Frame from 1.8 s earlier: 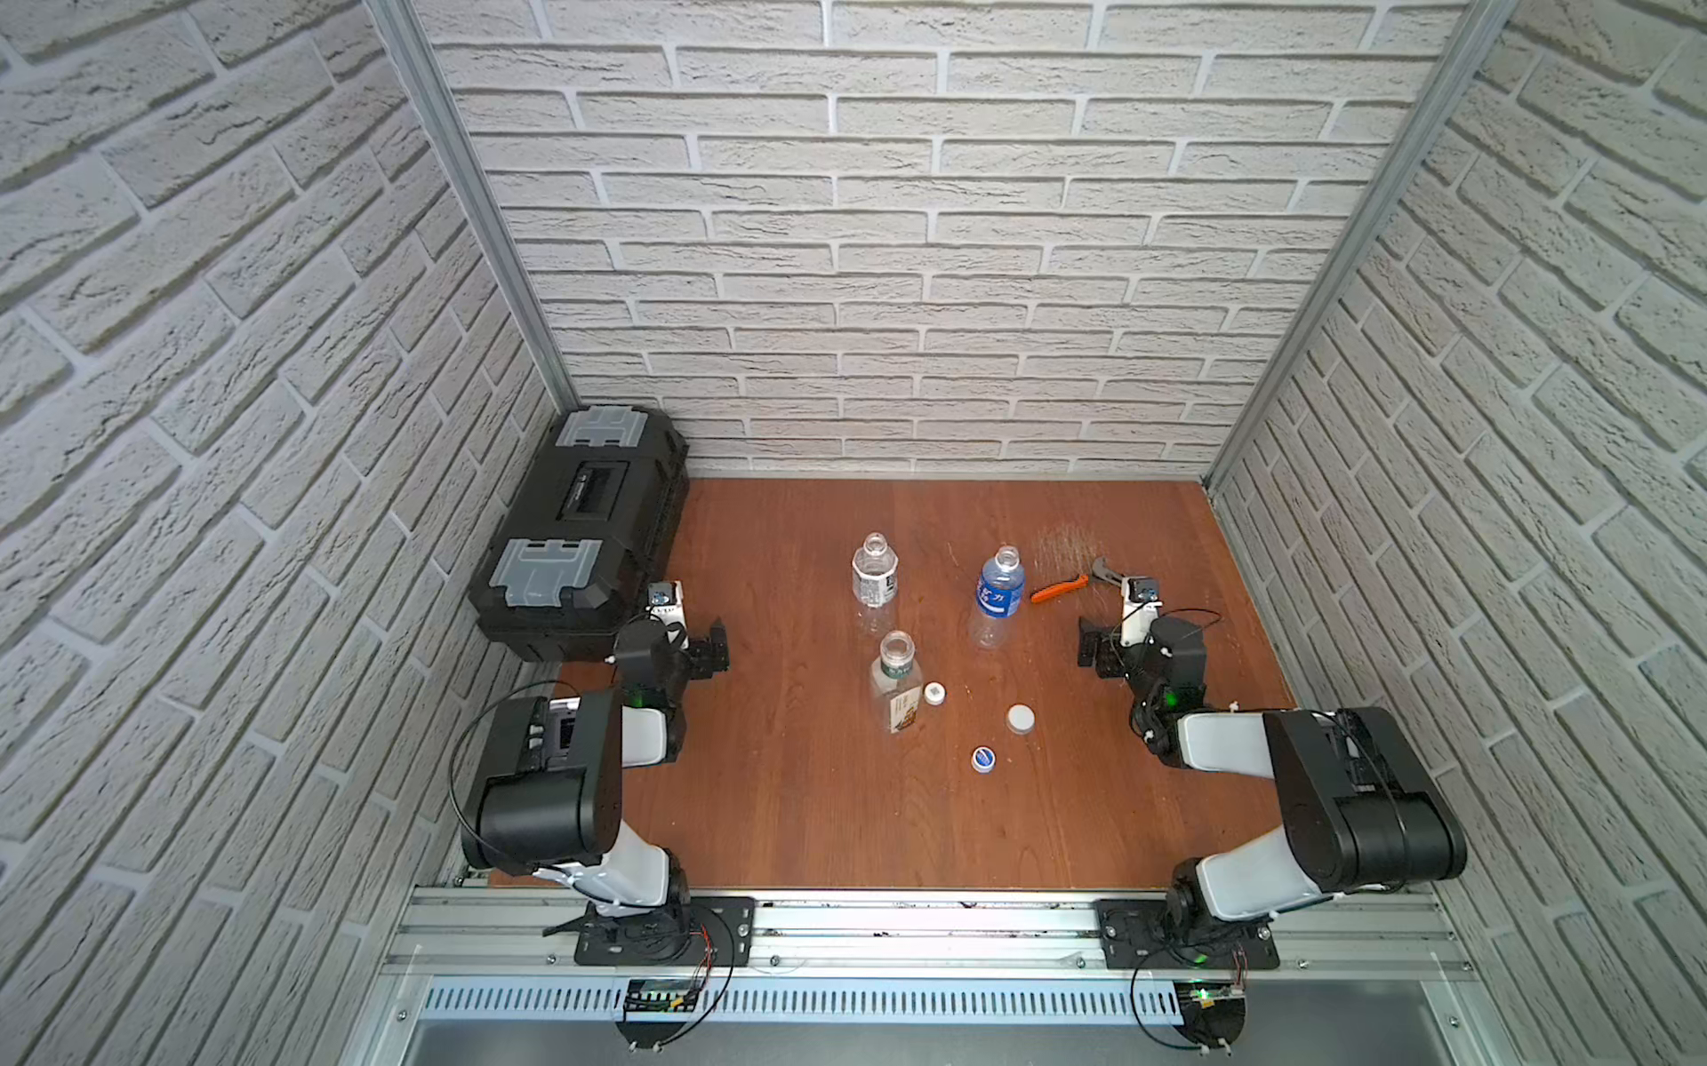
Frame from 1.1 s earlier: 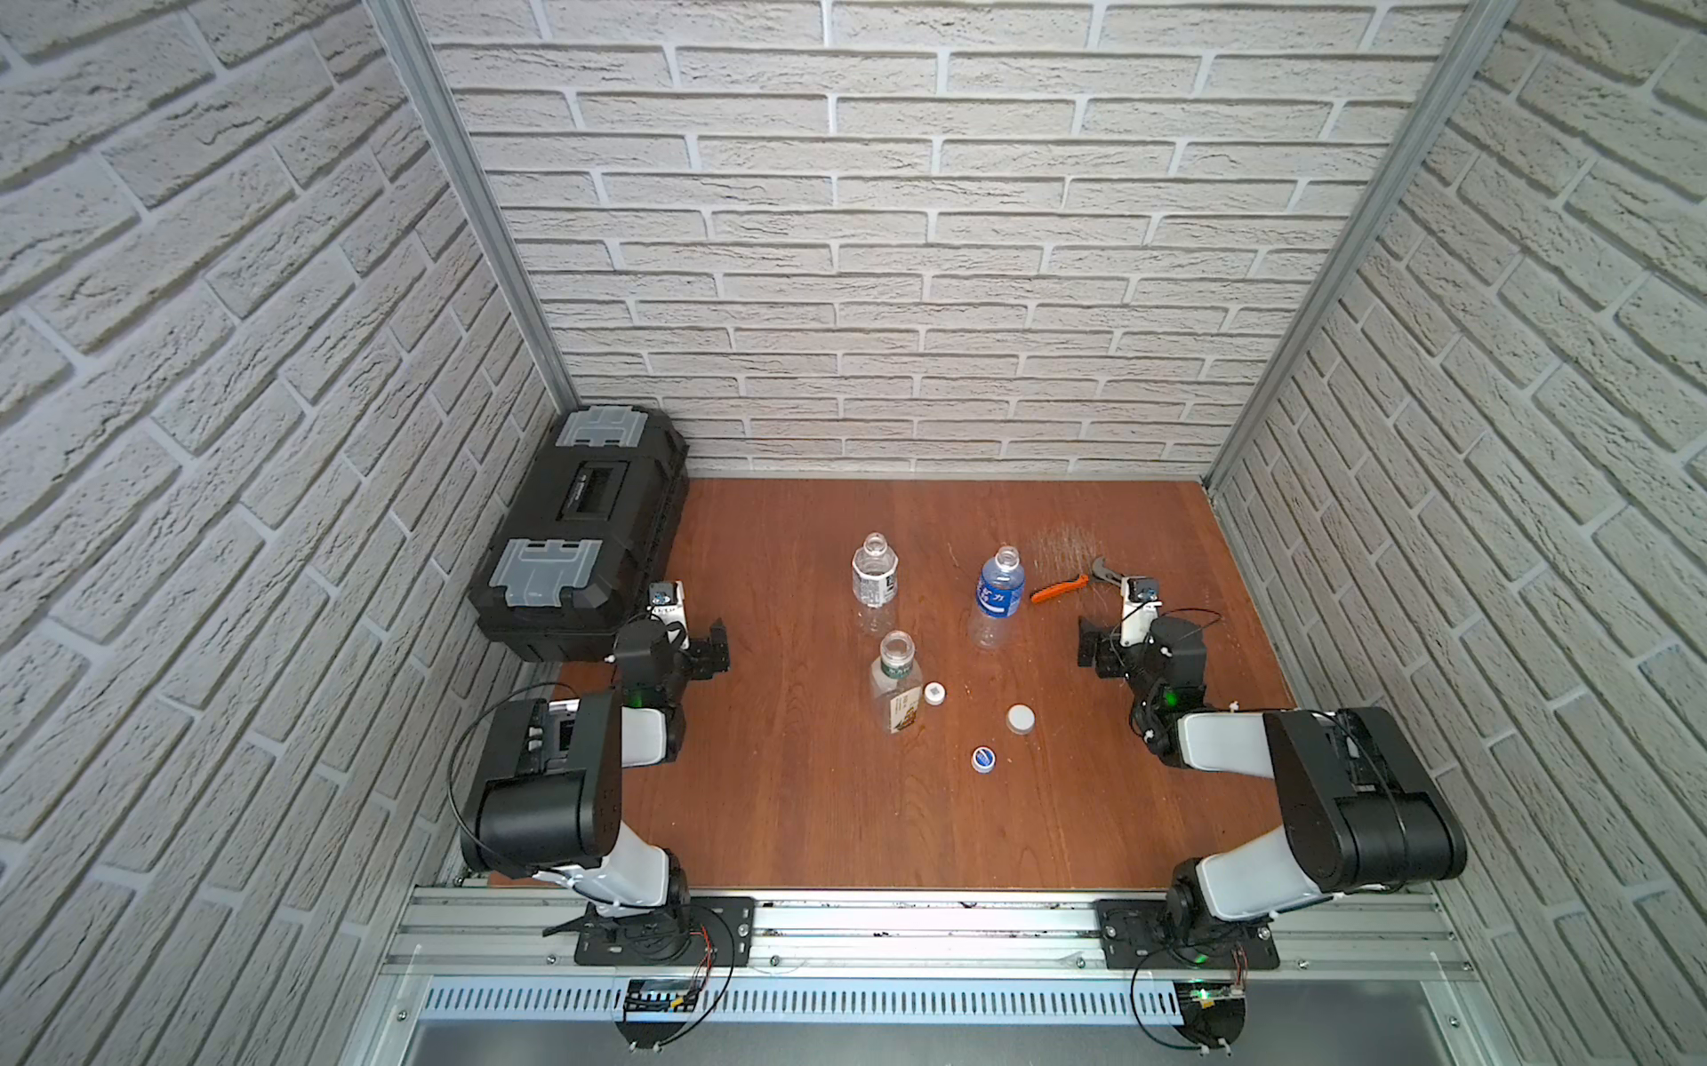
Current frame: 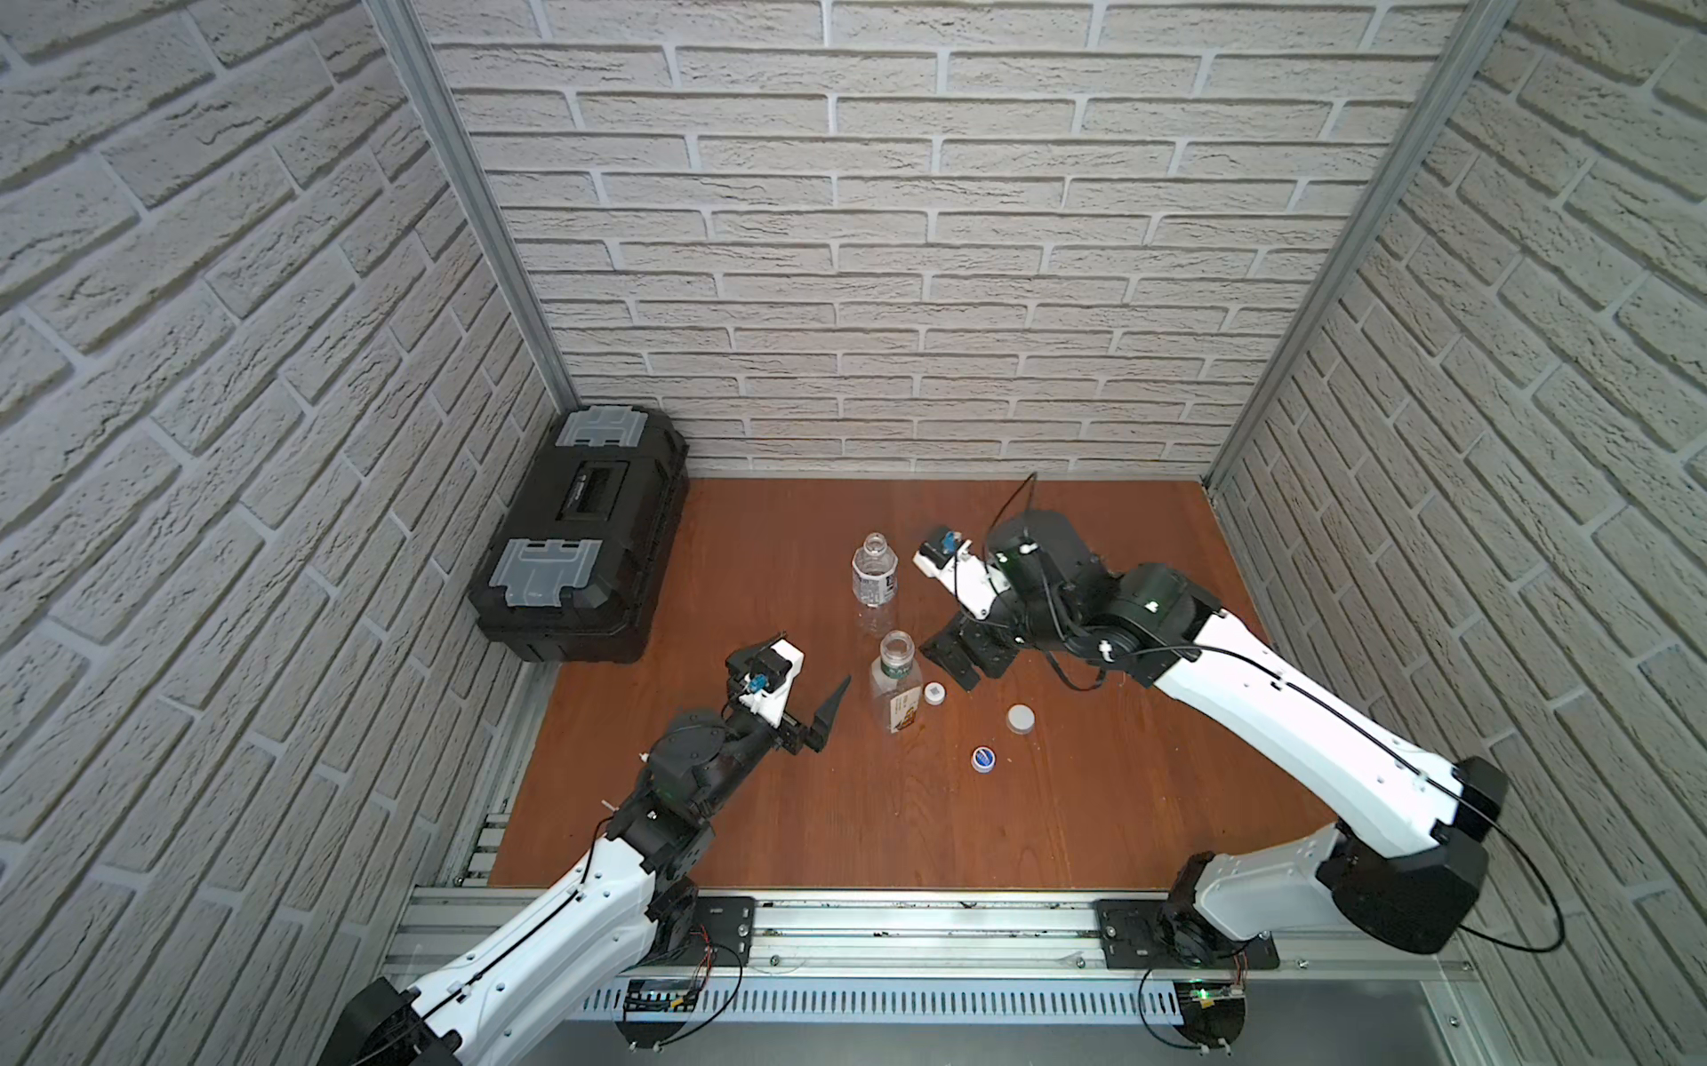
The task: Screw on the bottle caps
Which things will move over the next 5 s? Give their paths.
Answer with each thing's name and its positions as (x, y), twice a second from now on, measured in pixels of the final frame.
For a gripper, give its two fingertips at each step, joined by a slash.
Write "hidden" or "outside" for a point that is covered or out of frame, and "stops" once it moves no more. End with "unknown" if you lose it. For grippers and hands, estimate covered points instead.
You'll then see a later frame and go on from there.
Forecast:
robot's left gripper: (787, 637)/(846, 679) (814, 655)/(864, 706) (834, 654)/(880, 707) (864, 647)/(902, 708) (882, 656)/(909, 713) (884, 662)/(907, 713) (885, 668)/(903, 710) stops
robot's right gripper: (924, 649)/(970, 593) (877, 672)/(904, 626) (887, 674)/(901, 651) (901, 667)/(916, 644) (899, 673)/(912, 652) (902, 669)/(915, 649) (903, 672)/(918, 648) (973, 682)/(1024, 639) (1008, 705)/(1055, 693) (1009, 715)/(1047, 708) (1013, 715)/(1045, 711)

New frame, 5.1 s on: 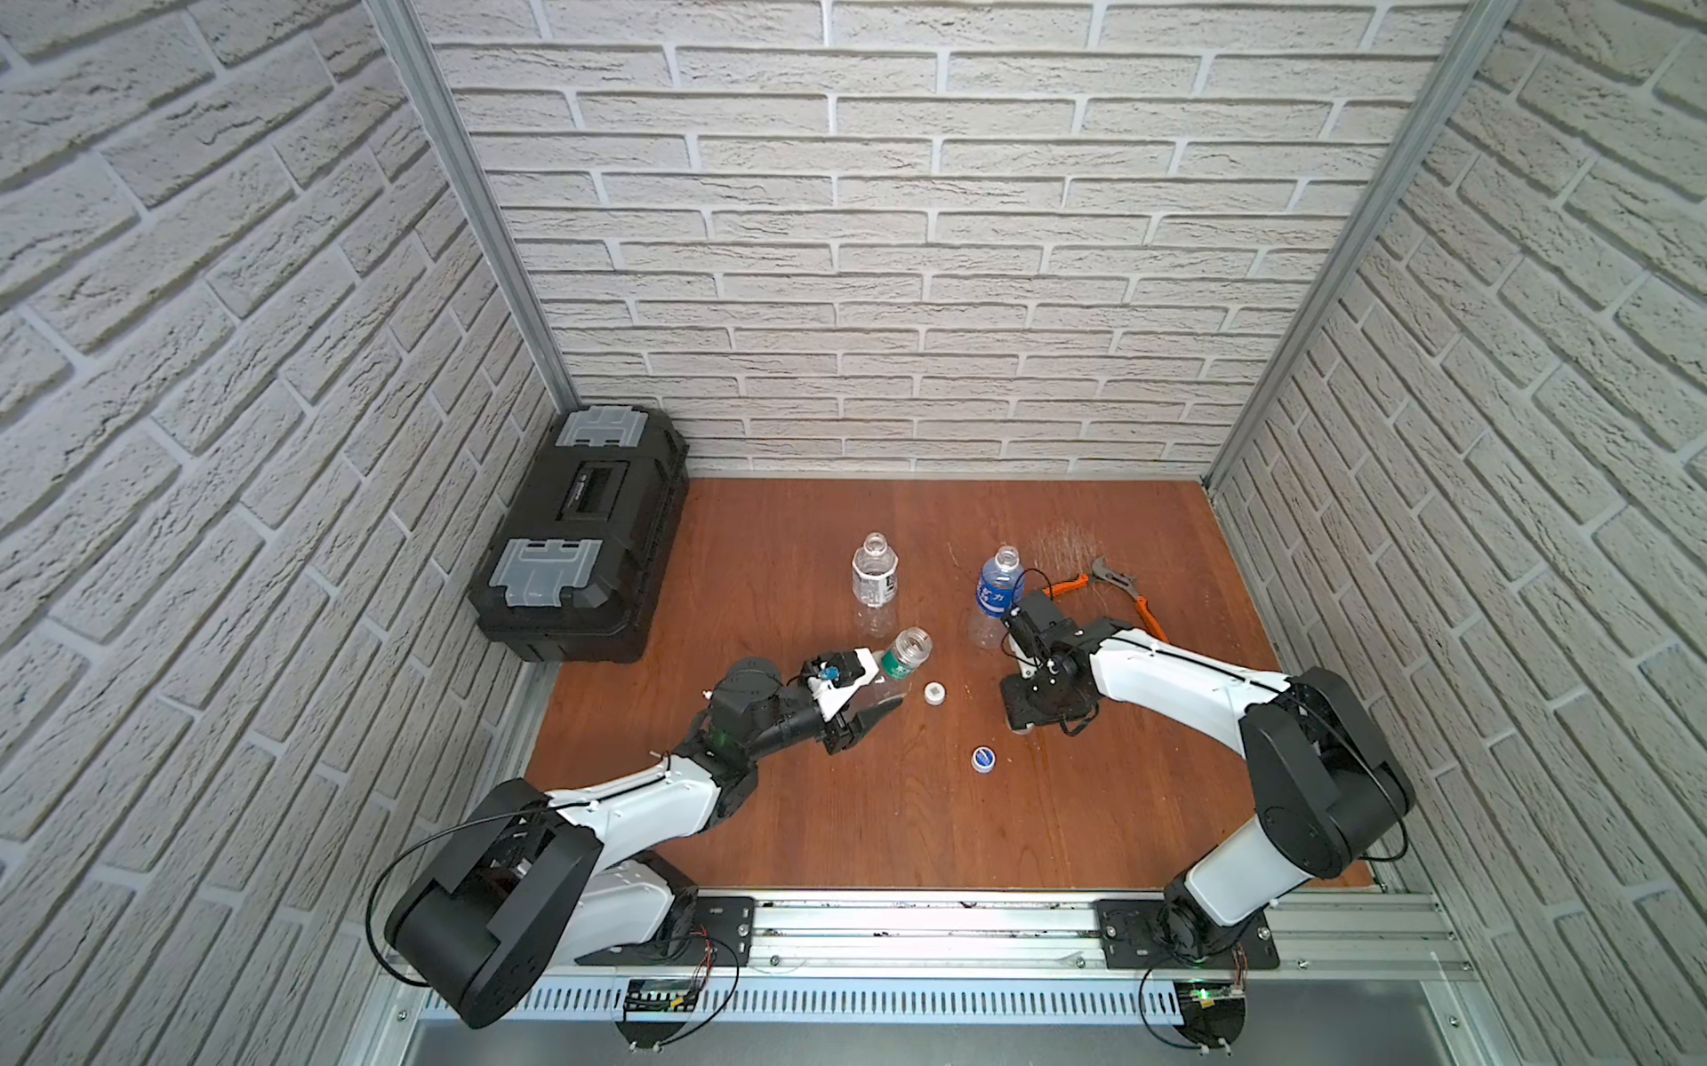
large white bottle cap: (1019, 717) hidden hidden hidden hidden hidden (939, 638) stops
robot's left gripper: (879, 663)/(898, 701) (878, 664)/(898, 702) (879, 662)/(899, 700) (881, 665)/(900, 703) (895, 656)/(913, 693) (907, 657)/(923, 697) stops
robot's right gripper: (1010, 716)/(1047, 711) (1007, 720)/(1042, 715) (1010, 721)/(1038, 716) (1011, 720)/(1035, 715) (994, 640)/(1016, 631) (950, 648)/(967, 635) (941, 647)/(958, 632) (940, 650)/(955, 633) (944, 659)/(959, 641) (939, 655)/(955, 635) (927, 663)/(952, 634)

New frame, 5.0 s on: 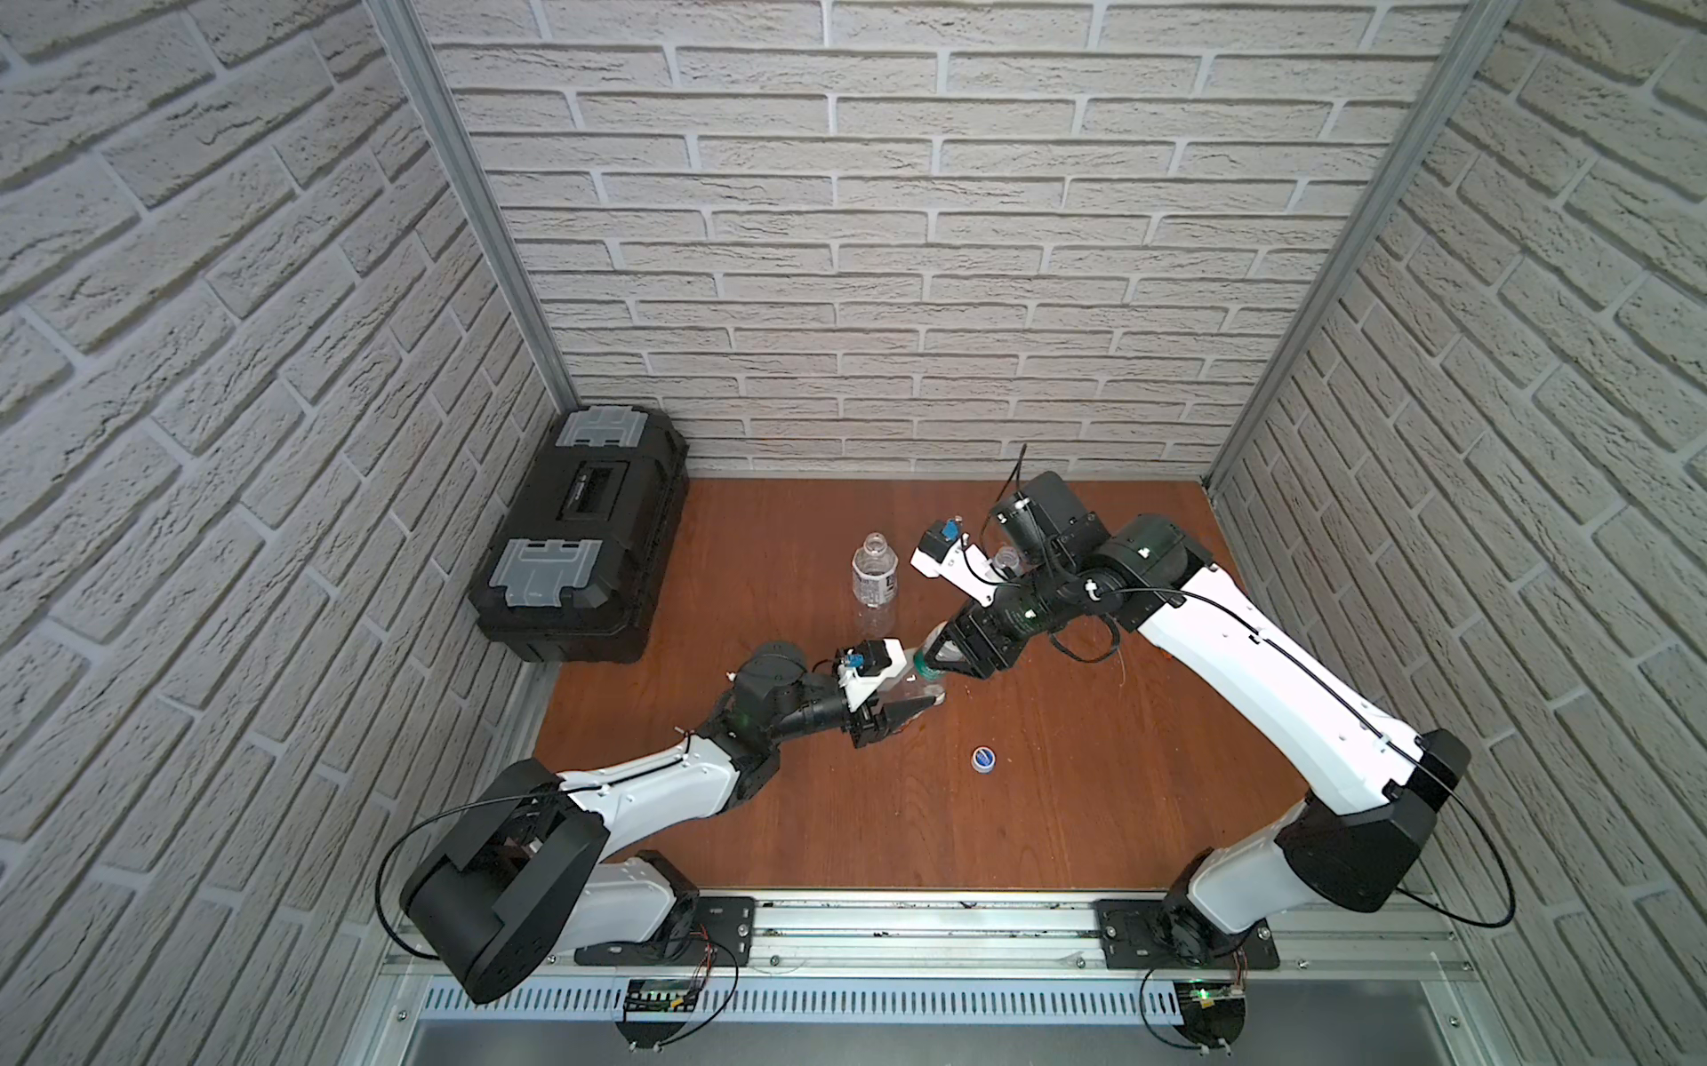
robot's right gripper: (927, 663)/(952, 634) (922, 661)/(961, 616) (960, 606)/(977, 588) (942, 618)/(951, 608) (938, 623)/(948, 613) (955, 630)/(982, 584) (953, 659)/(963, 603) (947, 670)/(952, 619) (945, 664)/(950, 619) stops

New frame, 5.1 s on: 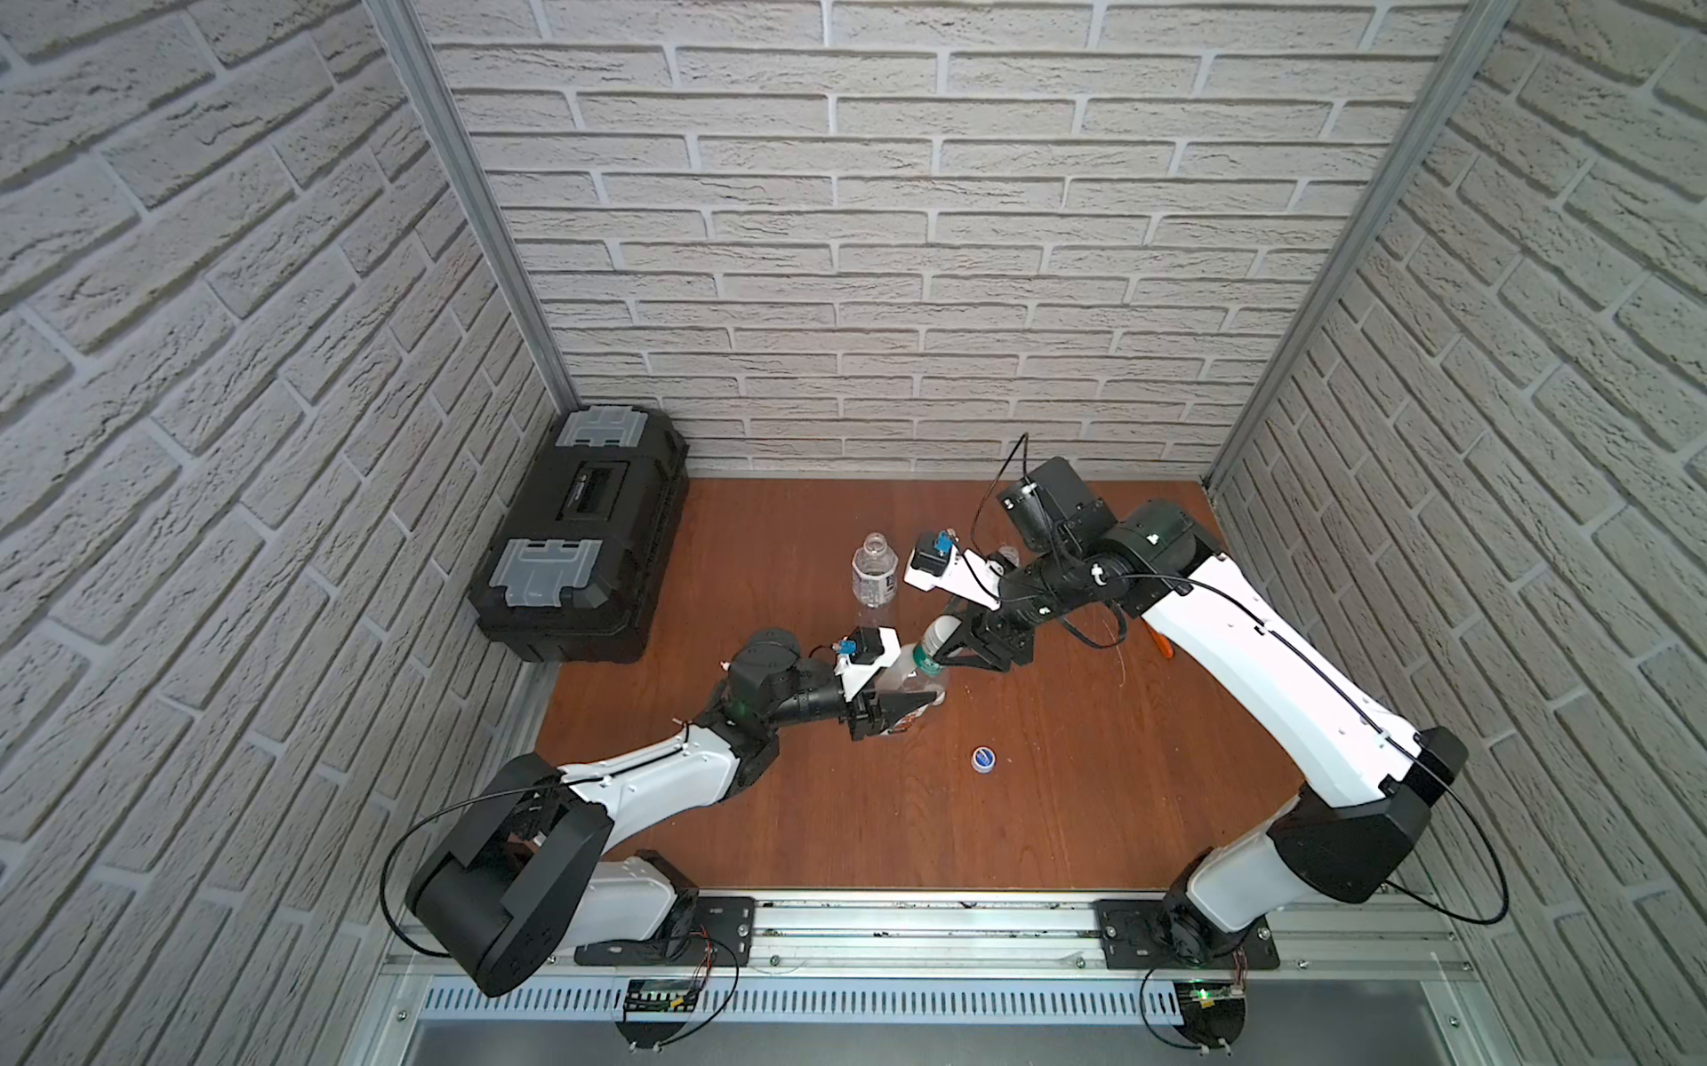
robot's right gripper: (938, 660)/(946, 620) (948, 650)/(959, 605) (943, 648)/(952, 607) (942, 642)/(948, 614) (936, 636)/(945, 610) (926, 635)/(949, 603) (950, 629)/(979, 577) (950, 655)/(961, 598) (942, 654)/(952, 605) stops

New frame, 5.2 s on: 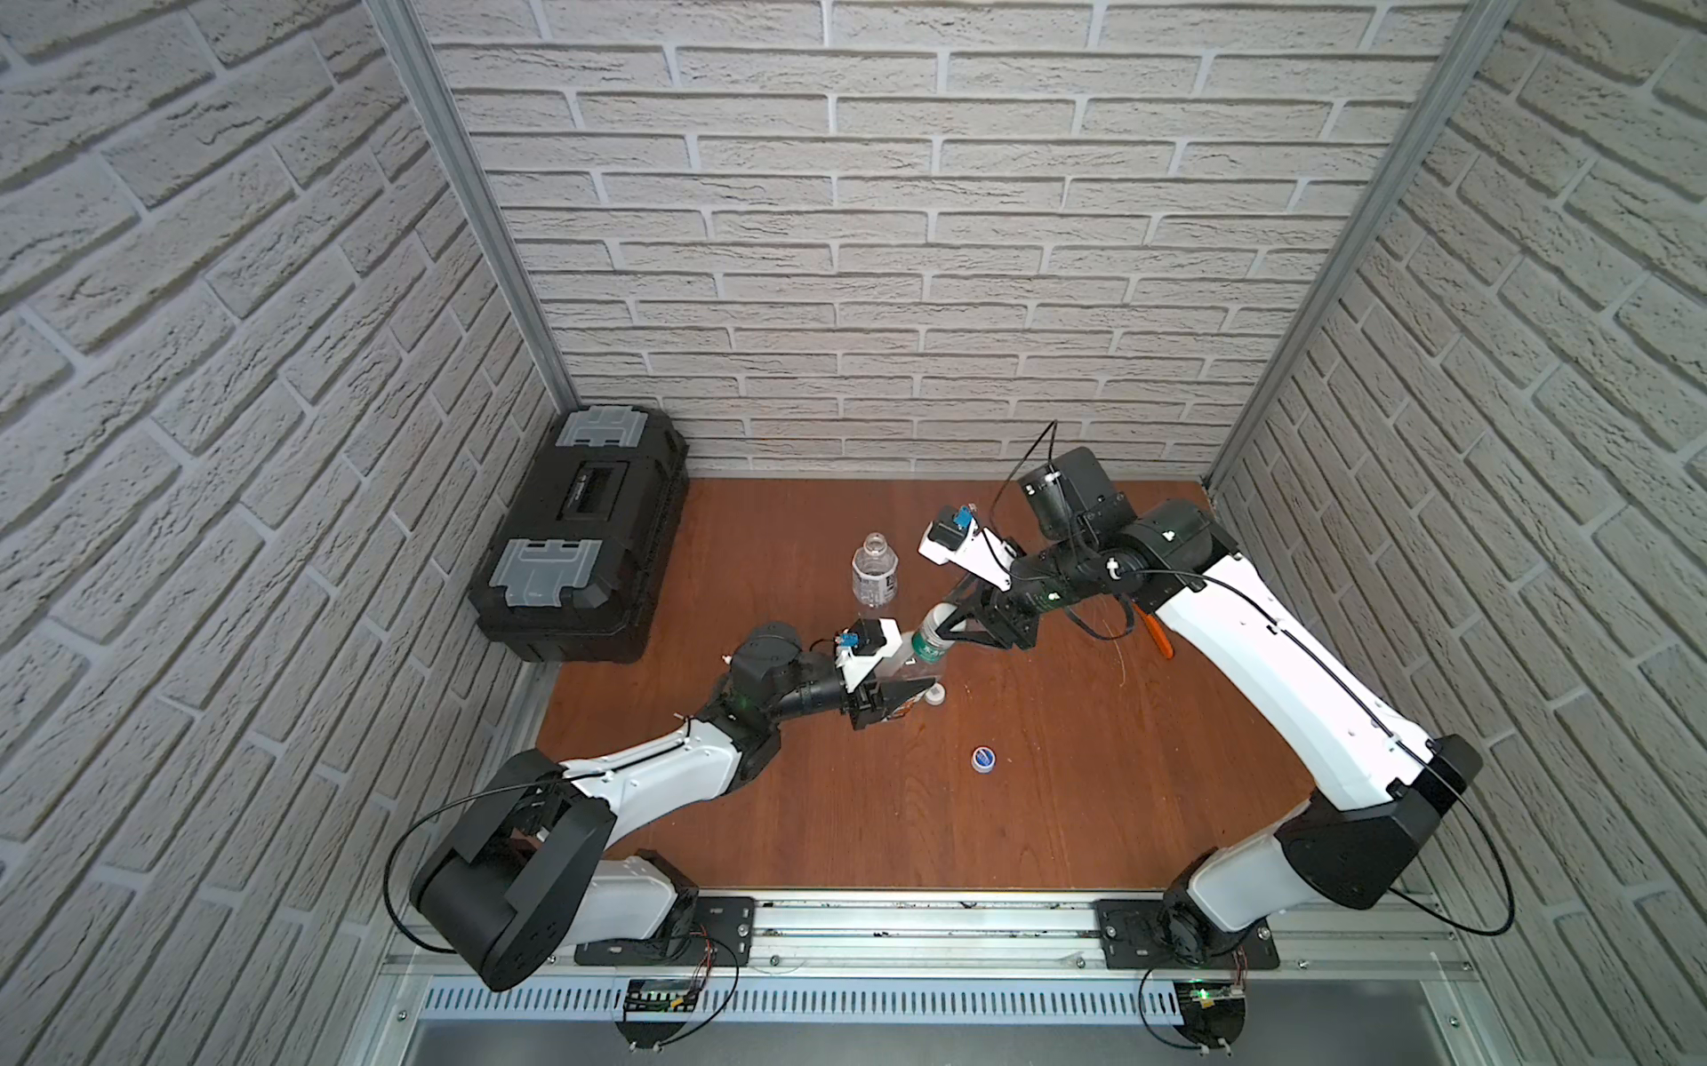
robot's right gripper: (940, 633)/(948, 608) (925, 620)/(941, 601) (914, 606)/(946, 598) (924, 604)/(979, 566) (944, 658)/(959, 596) (937, 663)/(940, 611) (937, 664)/(938, 624) (937, 659)/(938, 625) (931, 651)/(938, 627) (925, 634)/(946, 627) (919, 624)/(966, 634)

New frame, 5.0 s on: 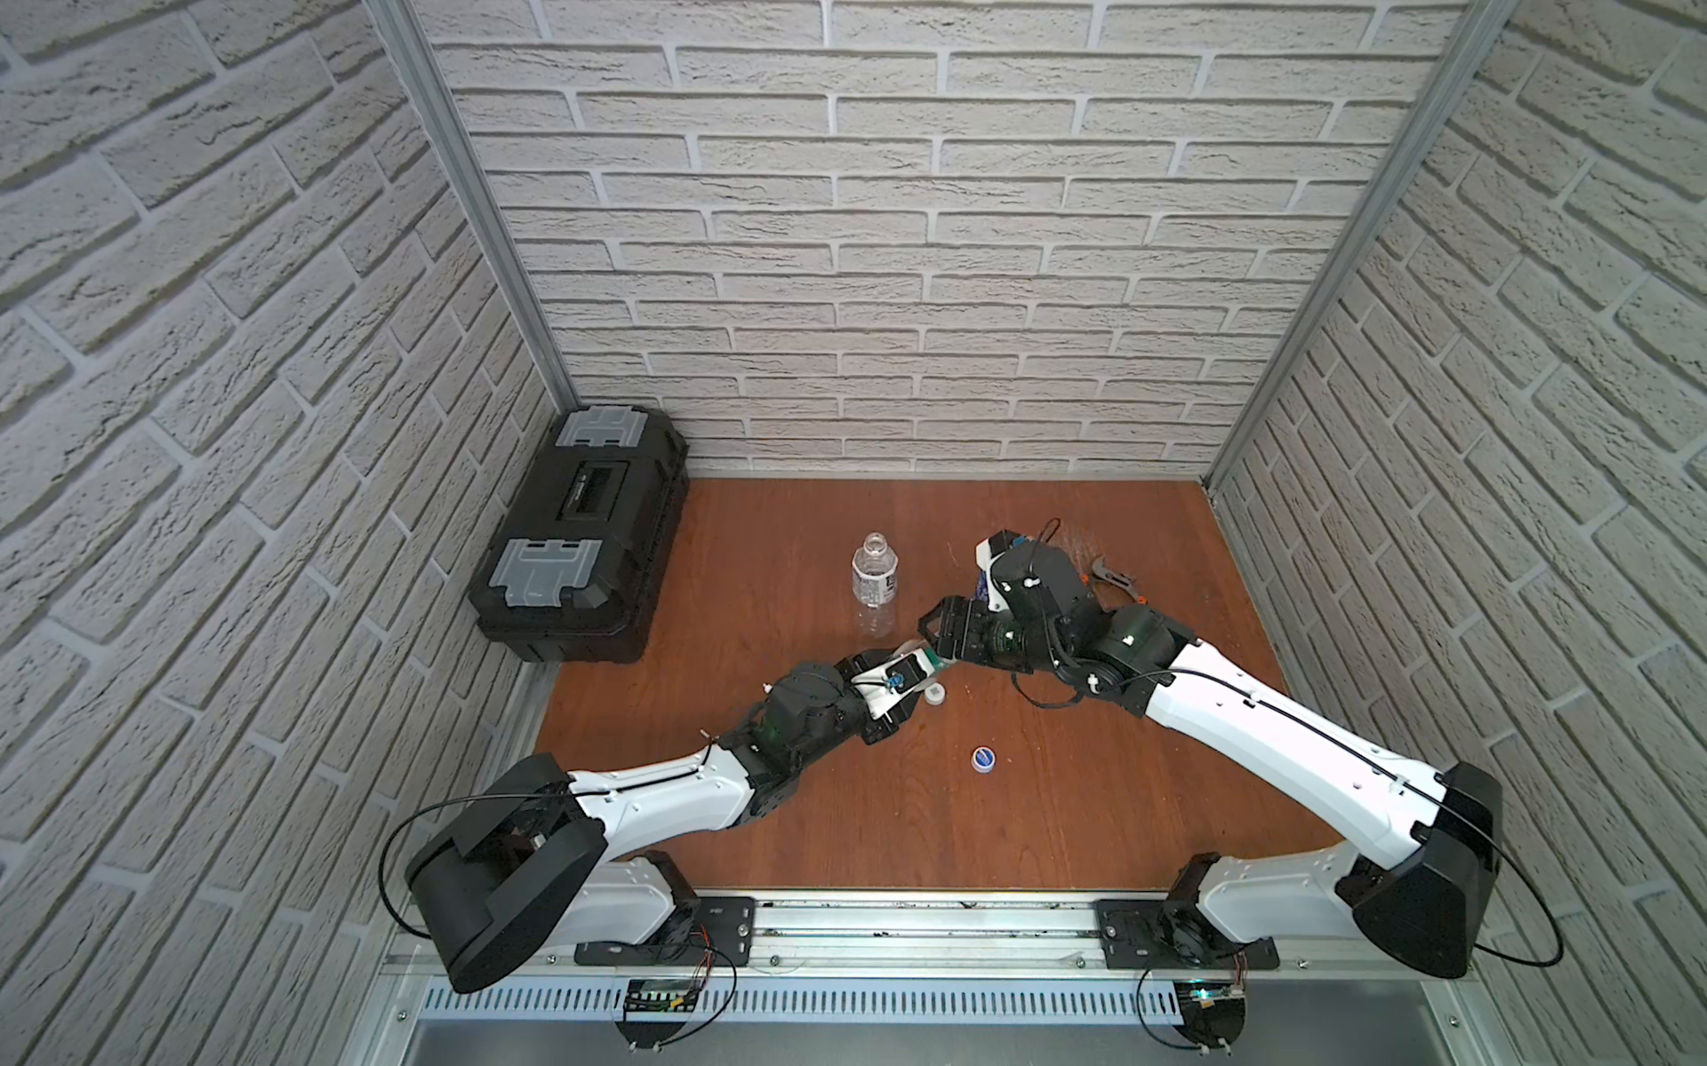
robot's left gripper: (903, 648)/(922, 679) (893, 655)/(906, 689) (905, 672)/(912, 709) (907, 676)/(913, 713) (907, 677)/(913, 713) (899, 670)/(911, 705) (894, 671)/(909, 706) (876, 657)/(891, 691) (894, 665)/(904, 702) stops
robot's right gripper: (919, 624)/(966, 634) (926, 668)/(953, 608) (952, 689)/(946, 631) (941, 685)/(933, 641) (942, 678)/(935, 640) (931, 666)/(937, 641) (929, 644)/(949, 650) (948, 593)/(997, 583) (958, 699)/(958, 632) (944, 687)/(935, 636) (939, 676)/(934, 647)

